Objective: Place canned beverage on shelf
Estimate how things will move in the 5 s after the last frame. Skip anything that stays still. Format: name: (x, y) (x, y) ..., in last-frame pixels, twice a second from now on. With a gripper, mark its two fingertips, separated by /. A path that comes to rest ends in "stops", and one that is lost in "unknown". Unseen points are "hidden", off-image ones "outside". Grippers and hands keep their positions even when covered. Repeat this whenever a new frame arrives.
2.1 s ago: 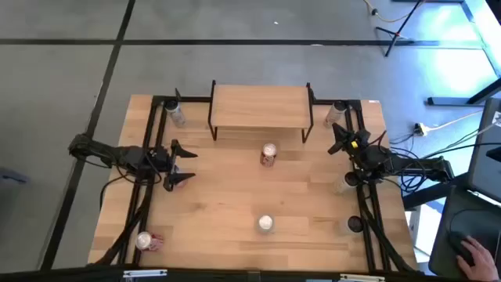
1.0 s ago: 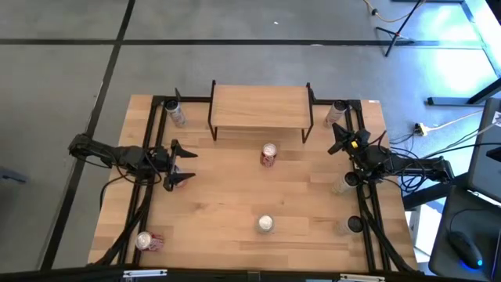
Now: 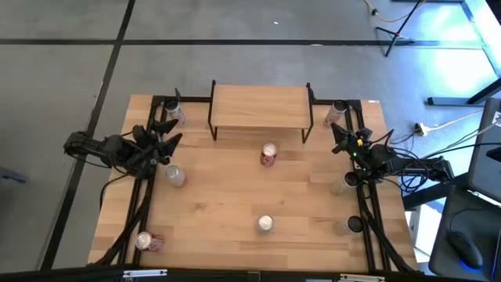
robot's left gripper: (180, 120)/(184, 134) (200, 109)/(207, 121) (223, 103)/(231, 116) (258, 123)/(263, 137) (264, 135)/(271, 149) (268, 140)/(275, 153) (269, 144)/(276, 157) (270, 146)/(276, 159) (271, 149)/(273, 163) (267, 143)/(261, 158) (262, 146)/(254, 159)
robot's right gripper: (332, 124)/(332, 124) (334, 121)/(335, 121) (329, 128)/(329, 128) (319, 141)/(319, 141) (316, 142)/(316, 142) stops

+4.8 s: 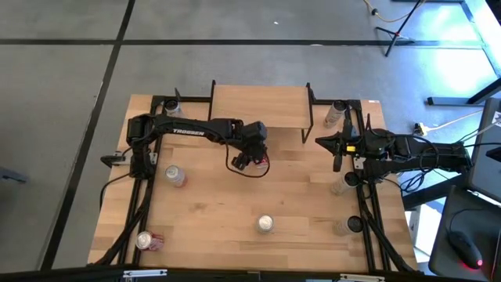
red Coca-Cola can: (261, 157) (259, 157) (261, 156) (266, 150) (271, 144) (268, 125) (260, 118) (257, 112) (255, 110) (256, 109) (263, 105)
robot's left gripper: (263, 145)/(255, 158) (259, 152)/(250, 163) (258, 154)/(250, 166) (260, 157)/(256, 167) (269, 138)/(269, 151) (267, 114)/(269, 128) (262, 107)/(260, 118) (259, 102)/(256, 113) (258, 99)/(255, 110) stops
robot's right gripper: (315, 141)/(315, 141) (312, 142)/(312, 142) (309, 144)/(309, 143) (309, 144)/(309, 144) (308, 136)/(308, 136) (306, 130)/(306, 129) (295, 109)/(296, 108) (269, 106)/(274, 93) (259, 101)/(265, 86) (249, 109)/(253, 94) (252, 103)/(257, 92)

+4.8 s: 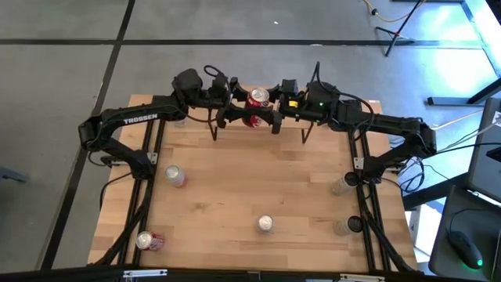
red Coca-Cola can: (256, 108) (272, 99) (289, 91) (294, 91) (296, 93) stops
robot's left gripper: (258, 98)/(254, 110) (253, 93)/(253, 104) (252, 94)/(254, 104) (254, 96)/(255, 106) (254, 95)/(256, 105) (254, 97)/(256, 108) (260, 128)/(257, 140) (244, 167)/(244, 183) (180, 207)/(184, 223) (144, 226)/(147, 244) (140, 232)/(141, 250)
robot's right gripper: (250, 105)/(254, 93) (268, 90)/(277, 79) (284, 86)/(296, 78) (288, 85)/(300, 80) (290, 87)/(302, 82) (290, 87)/(306, 79) (293, 128)/(300, 113) (298, 185)/(297, 164) (295, 207)/(292, 184) stops

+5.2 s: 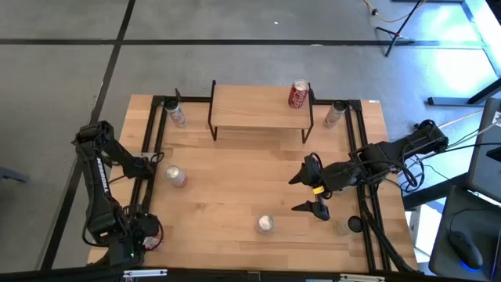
maroon Dr Pepper can: (150, 241) (151, 242) (152, 243) (155, 245) (161, 247) (182, 230) (222, 192) (243, 170) (249, 164) (260, 153) (293, 121)
robot's left gripper: (142, 231)/(144, 248) (147, 233)/(148, 250) (148, 235)/(149, 252) (153, 231)/(155, 252) (151, 236)/(153, 254) (177, 224)/(177, 240) (221, 180)/(220, 197) (241, 156)/(239, 173) (248, 156)/(244, 172) (241, 142)/(239, 162) (220, 131)/(223, 151)
robot's right gripper: (292, 208)/(290, 184) (290, 204)/(290, 181) (290, 204)/(290, 181) (290, 204)/(290, 181) (290, 204)/(290, 181) (289, 205)/(290, 182) (273, 195)/(277, 171) (246, 180)/(254, 158) (245, 170)/(253, 150) (252, 161)/(259, 146) (290, 128)/(303, 118)

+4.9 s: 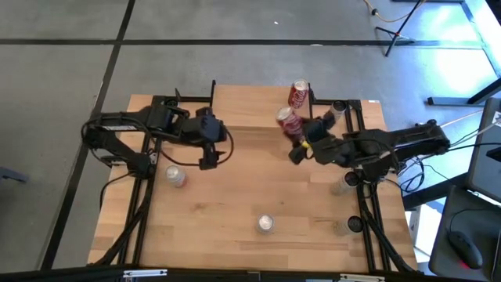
maroon Dr Pepper can: (291, 124) (299, 112) (300, 112) (301, 111) (301, 113) (301, 111) stops
robot's left gripper: (222, 131)/(224, 152) (216, 129)/(220, 149) (217, 131)/(220, 152) (217, 132)/(220, 152) (216, 132)/(219, 152) (216, 132)/(219, 152) (216, 133)/(219, 153) (216, 133)/(219, 154) (216, 133)/(219, 154) (217, 135)/(219, 156) (222, 159)/(221, 181)
robot's right gripper: (286, 132)/(297, 120) (293, 117)/(306, 113) (292, 113)/(304, 111) (291, 113)/(307, 110) (290, 110)/(307, 105) (291, 102)/(308, 96) (292, 103)/(308, 100) (290, 106)/(307, 102) (290, 105)/(310, 101) (288, 102)/(306, 94) (278, 154)/(289, 138)

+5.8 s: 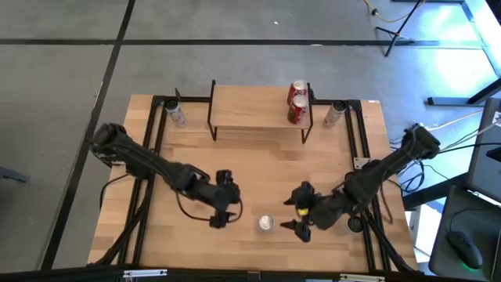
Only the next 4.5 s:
slim silver can: (265, 224) (265, 224) (265, 224) (265, 224) (265, 222) (265, 221) (265, 220) (265, 211) (265, 189) (265, 166)
robot's left gripper: (238, 194)/(236, 214) (250, 206)/(248, 224) (254, 223)/(250, 242) (247, 222)/(243, 241) (253, 229)/(249, 248) (244, 221)/(242, 240) (248, 217)/(248, 236) (243, 222)/(242, 241) (228, 210)/(221, 231) (230, 168)/(228, 190)
robot's right gripper: (281, 224)/(285, 205) (279, 242)/(284, 223) (274, 230)/(281, 212) (278, 232)/(283, 213) (273, 224)/(280, 205) (279, 228)/(282, 207) (260, 228)/(267, 208) (259, 223)/(264, 209) (262, 213)/(264, 198) (264, 173)/(267, 160)

